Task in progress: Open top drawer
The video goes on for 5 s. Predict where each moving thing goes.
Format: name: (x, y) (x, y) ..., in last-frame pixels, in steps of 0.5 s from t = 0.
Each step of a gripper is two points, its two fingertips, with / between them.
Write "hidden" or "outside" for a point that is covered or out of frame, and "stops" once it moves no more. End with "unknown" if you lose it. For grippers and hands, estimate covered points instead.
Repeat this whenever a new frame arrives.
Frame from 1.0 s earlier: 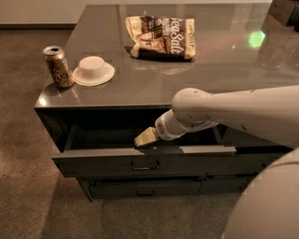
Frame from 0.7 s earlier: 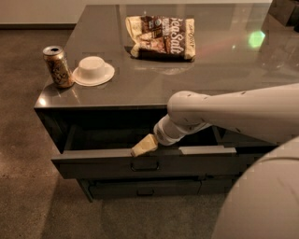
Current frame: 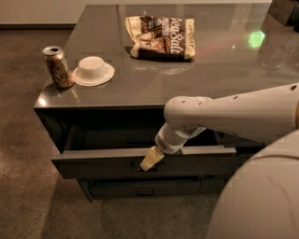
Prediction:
gray drawer with metal handle: (143, 141) (143, 141) (144, 143) (144, 144) (144, 146) stops
robot gripper with yellow fingers: (143, 169)/(156, 157) (148, 168)/(158, 158) (150, 169)/(159, 159) (151, 172)/(160, 161) (151, 174)/(162, 164) (151, 173)/(161, 163) (151, 173)/(162, 162) (152, 174)/(162, 163) (152, 174)/(162, 164) (153, 176)/(163, 166) (153, 176)/(164, 167)

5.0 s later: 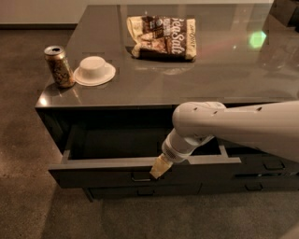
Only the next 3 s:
gray drawer with metal handle: (144, 148) (144, 148) (145, 151) (145, 159) (145, 169) (145, 176) (145, 177)
robot gripper with yellow fingers: (153, 176)/(164, 167) (156, 183)/(167, 168) (161, 194)/(173, 173) (170, 206)/(181, 183) (184, 218)/(191, 198) (194, 223)/(201, 207) (199, 227)/(205, 209)

